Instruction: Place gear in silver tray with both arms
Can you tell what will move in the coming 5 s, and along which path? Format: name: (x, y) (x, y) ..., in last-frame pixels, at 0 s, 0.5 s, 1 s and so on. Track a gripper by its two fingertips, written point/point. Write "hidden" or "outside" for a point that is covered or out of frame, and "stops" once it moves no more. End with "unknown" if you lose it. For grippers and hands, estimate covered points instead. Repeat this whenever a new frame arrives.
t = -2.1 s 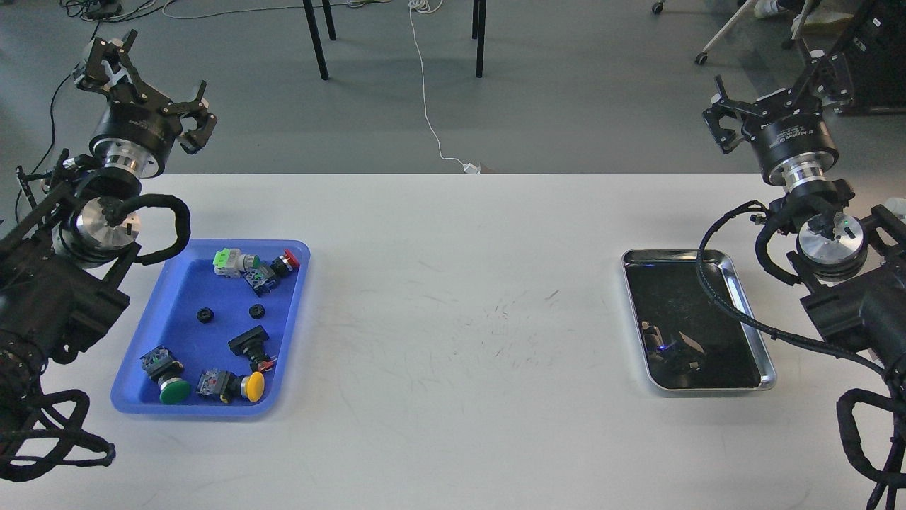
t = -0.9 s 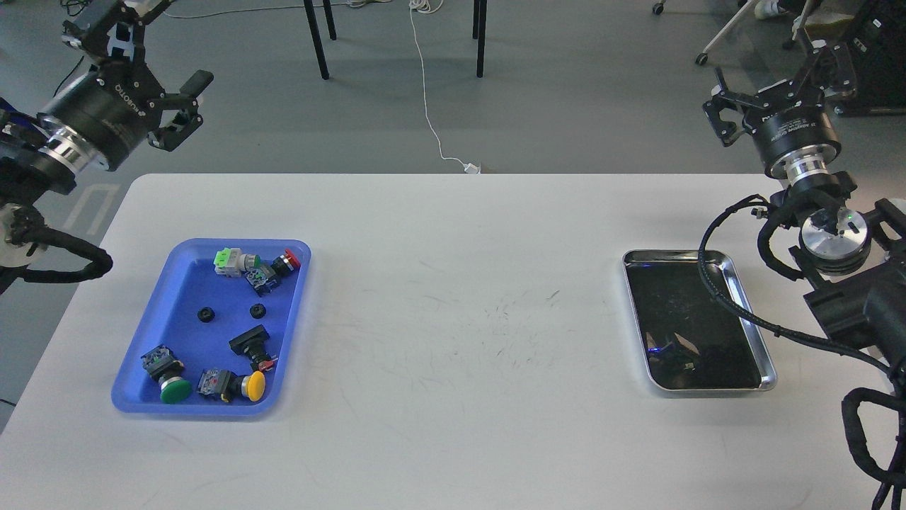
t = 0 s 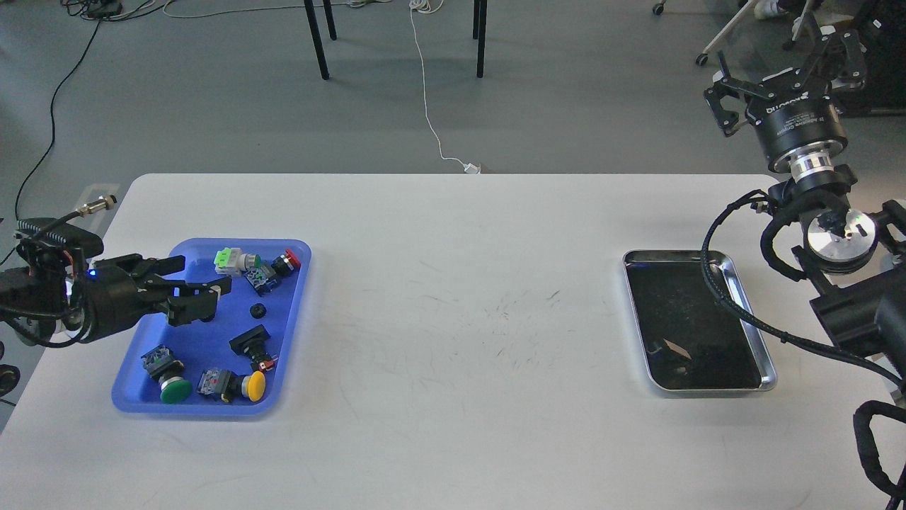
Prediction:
small black gear: (205, 315) (205, 315) (204, 308) (203, 300) (236, 260) (372, 295) (508, 330) (532, 339) (524, 343) stops
robot's left gripper: (228, 279)/(185, 263) (216, 308)/(183, 294) (218, 318)/(199, 311) (208, 320)/(201, 318) (217, 196)/(210, 192) (469, 209)/(463, 203) (540, 332)/(535, 325) (535, 344)/(528, 332) (547, 356)/(524, 318) (514, 175)/(478, 184) (284, 4)/(315, 66)
robot's right gripper: (805, 15)/(723, 51) (805, 15)/(723, 51) (819, 10)/(735, 44) (829, 10)/(743, 42) (835, 8)/(749, 40) (817, 2)/(731, 36) (815, 1)/(729, 36) (810, 2)/(725, 37) outside/(727, 30) outside outside

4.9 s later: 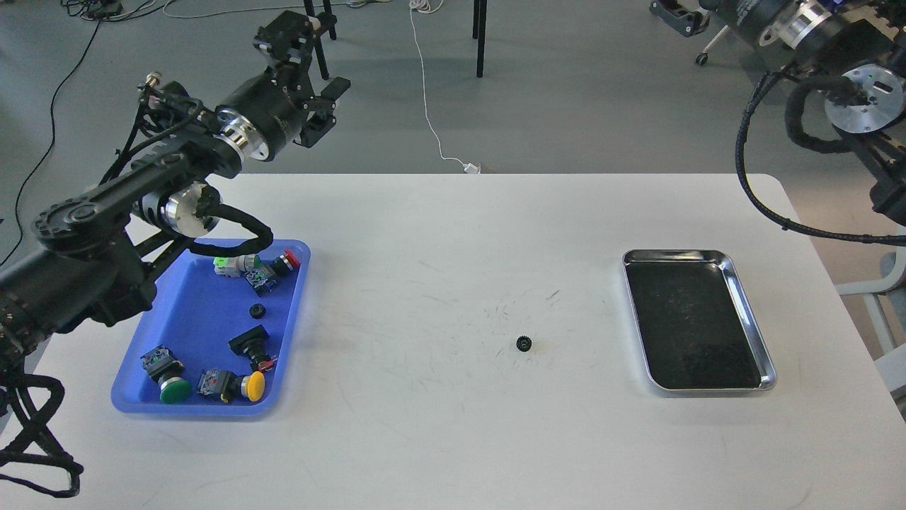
small black gear: (524, 343) (524, 343) (524, 343) hidden hidden hidden hidden (702, 356) stops
robot's left gripper: (324, 19)/(342, 79) (144, 18)/(211, 65) (122, 38)/(192, 81) (116, 34)/(188, 77) (125, 33)/(195, 78) (113, 29)/(184, 74) (102, 25)/(175, 70) (108, 19)/(181, 66) (107, 18)/(180, 65) (104, 16)/(178, 63) (191, 13)/(225, 78)
robot's right gripper: outside (456, 34)/(496, 74) (455, 282)/(495, 255) (501, 342)/(525, 315) (509, 356)/(522, 338) (528, 348)/(530, 344) (621, 273)/(623, 270) (704, 358)/(707, 354) (696, 366)/(715, 342) (671, 318)/(706, 284) (642, 115)/(687, 119)

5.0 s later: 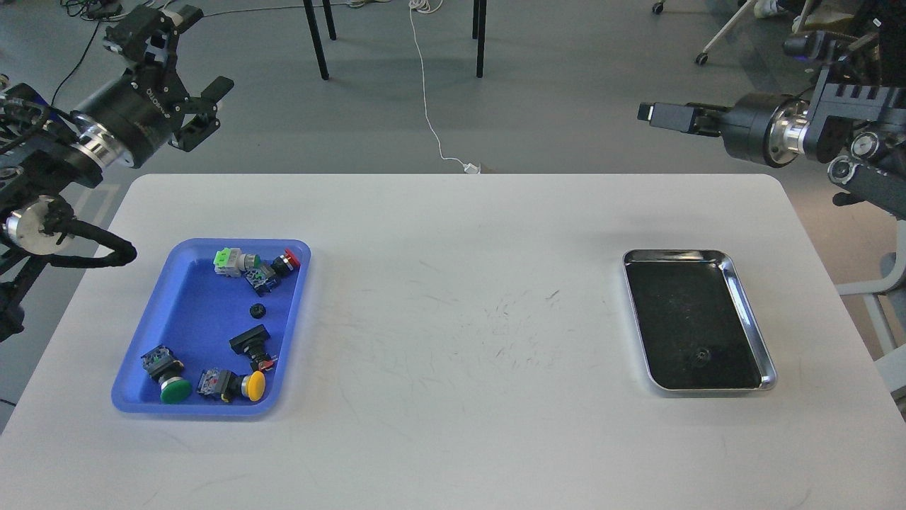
small black gear: (256, 310) (256, 310) (256, 310) (256, 310) (256, 310) (257, 311) (259, 313) (243, 301) (257, 271) (388, 259) (494, 302)
robot's left gripper: (193, 14)/(225, 79) (262, 87)/(245, 124) (284, 254)/(241, 230) (252, 302)/(220, 277) (264, 306)/(239, 289) (273, 310)/(250, 295) (269, 323)/(257, 316) (254, 312)/(245, 306) (253, 262)/(243, 256) (393, 244)/(384, 236) (510, 322)/(502, 311)
robot's right gripper: (642, 111)/(687, 116) (638, 31)/(667, 67) (717, 2)/(692, 66) (736, 36)/(686, 91) (730, 33)/(680, 89) (725, 31)/(676, 87) (729, 23)/(679, 81) (730, 22)/(680, 80) (731, 19)/(680, 76) outside/(724, 12) outside

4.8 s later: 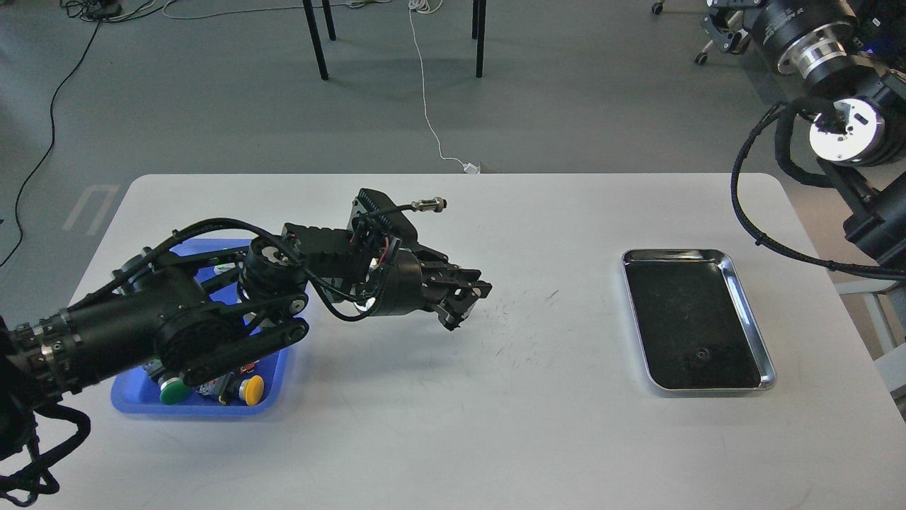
small black gear: (481, 288) (524, 335) (535, 359) (535, 363) (535, 363) (535, 363) (535, 363) (535, 363) (535, 363) (535, 364) hidden
robot's left gripper: (487, 290)/(479, 280) (531, 340)/(523, 329) (544, 366)/(533, 349) (545, 339)/(515, 305) (431, 113)/(417, 153) (226, 1)/(278, 62) (152, 21)/(219, 70) (131, 16)/(203, 65) (125, 12)/(196, 62) stops
robot's right gripper: outside outside outside outside outside/(679, 30) (487, 90)/(528, 107) (474, 310)/(504, 270) (537, 377)/(551, 340) (525, 388)/(537, 354) (528, 384)/(536, 360) (532, 373)/(535, 364)

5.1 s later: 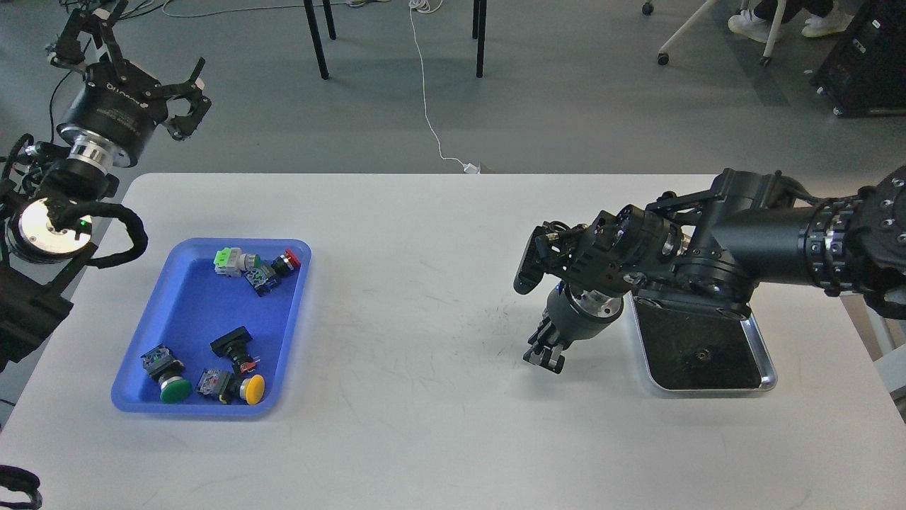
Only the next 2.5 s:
robot's left gripper: (124, 10)/(195, 61) outside/(193, 52) (122, 2)/(195, 54) (126, 2)/(198, 54) (135, 10)/(205, 60) outside/(230, 48)
robot's right gripper: (533, 364)/(536, 354) (645, 285)/(649, 275) (704, 310)/(714, 293) (657, 275)/(691, 240) outside outside

